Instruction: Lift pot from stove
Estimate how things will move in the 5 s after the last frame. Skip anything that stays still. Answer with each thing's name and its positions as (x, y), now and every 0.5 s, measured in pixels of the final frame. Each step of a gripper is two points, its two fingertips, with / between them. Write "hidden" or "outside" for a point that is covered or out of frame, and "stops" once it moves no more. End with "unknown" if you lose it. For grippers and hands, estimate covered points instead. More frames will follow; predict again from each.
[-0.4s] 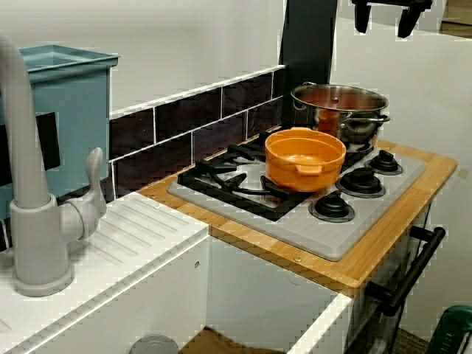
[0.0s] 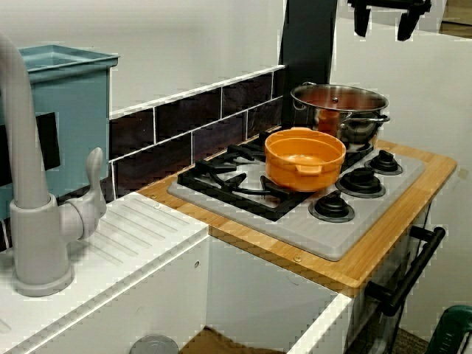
black robot gripper: (361, 35)/(402, 40) (356, 47)/(399, 53) (351, 59)/(396, 66) (346, 71)/(394, 79) (338, 84)/(387, 93) (330, 98)/(380, 106) (333, 123)/(382, 132) (337, 146)/(385, 156) (336, 150)/(384, 160) (333, 154)/(382, 163) (325, 158)/(373, 167)

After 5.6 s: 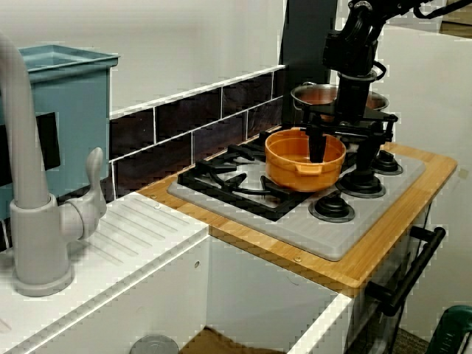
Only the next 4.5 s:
orange pot: (305, 159) (304, 158) (303, 156) (305, 147) (309, 133) (310, 129) (312, 125) (309, 120) (302, 97) (296, 74)
black robot gripper: (316, 162)/(362, 171) (323, 159)/(355, 167) (329, 156)/(349, 163) (334, 146)/(348, 153) (338, 132)/(353, 140) (339, 128)/(353, 137) (340, 124)/(354, 133) (337, 119)/(351, 128) (332, 96)/(346, 105) (326, 72)/(340, 81)

